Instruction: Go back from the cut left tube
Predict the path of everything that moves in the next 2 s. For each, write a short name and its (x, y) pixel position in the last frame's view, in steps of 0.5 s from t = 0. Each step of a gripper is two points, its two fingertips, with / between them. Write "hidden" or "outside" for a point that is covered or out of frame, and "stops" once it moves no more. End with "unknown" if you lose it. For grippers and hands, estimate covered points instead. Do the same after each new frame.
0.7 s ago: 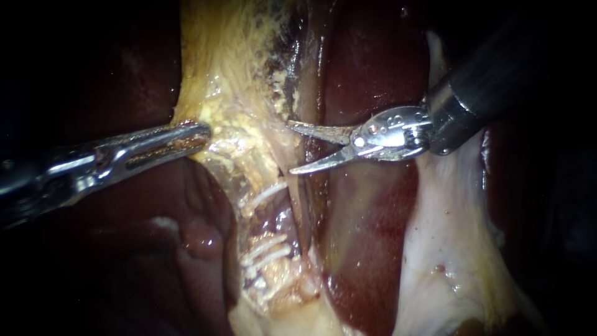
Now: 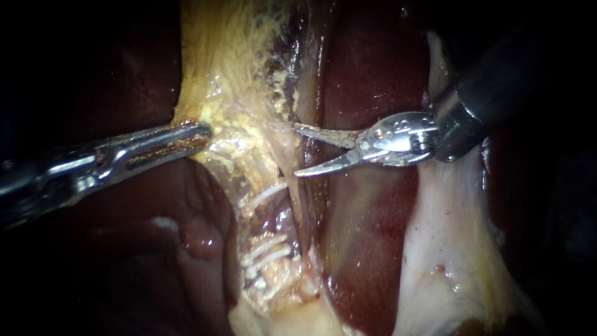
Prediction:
yellowish gallbladder with clipped duct: (254, 131) (254, 131) (254, 131) (267, 131) (278, 131)
left gripper: (209, 129)/(207, 141) (209, 129)/(207, 141) (209, 128)/(207, 140) (240, 123)/(238, 136) (266, 116)/(264, 128)
right gripper: (293, 128)/(295, 175) (332, 138)/(336, 186) (347, 156)/(354, 207) stops

